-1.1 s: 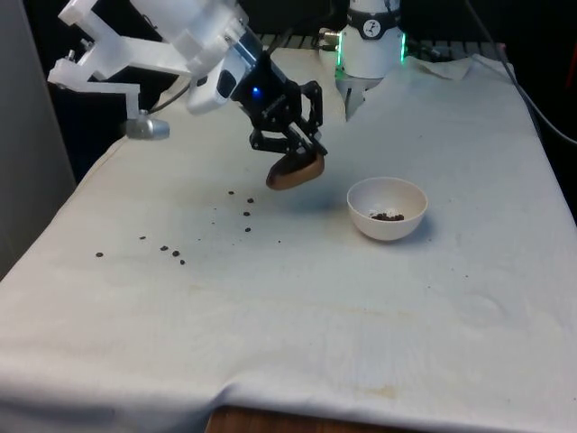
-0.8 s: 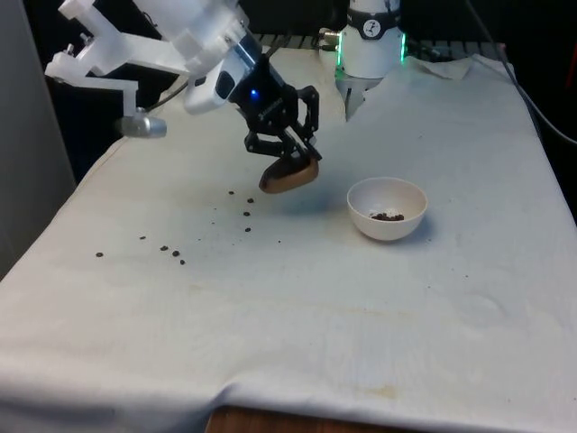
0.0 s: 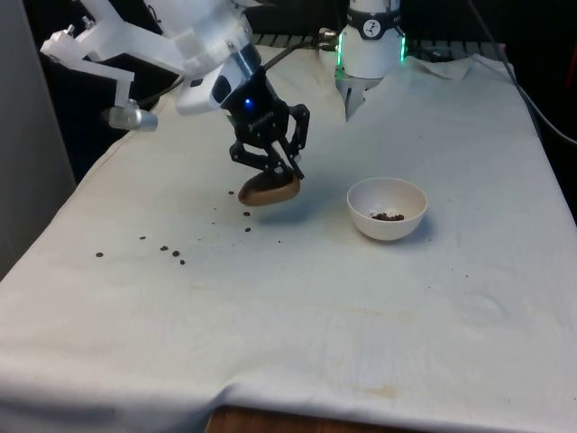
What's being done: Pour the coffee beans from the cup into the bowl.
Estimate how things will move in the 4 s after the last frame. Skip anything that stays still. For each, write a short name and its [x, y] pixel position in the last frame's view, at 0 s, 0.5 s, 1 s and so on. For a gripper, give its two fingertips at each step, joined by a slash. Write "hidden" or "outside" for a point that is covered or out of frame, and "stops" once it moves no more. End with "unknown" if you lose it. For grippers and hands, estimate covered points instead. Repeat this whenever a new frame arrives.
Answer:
brown wooden cup: [270, 189] [253, 195] [236, 199] [223, 202] [223, 212] stops
dark coffee bean: [246, 214] [246, 214] [246, 214] hidden [267, 207] [275, 203] [285, 198] stops
black robot gripper: [288, 181]/[302, 178] [271, 189]/[286, 187] [255, 194]/[270, 193] [242, 198]/[258, 198] [240, 210]/[258, 205] [230, 201]/[267, 188] [217, 188]/[277, 167] [229, 165]/[289, 143] [244, 144]/[302, 122]

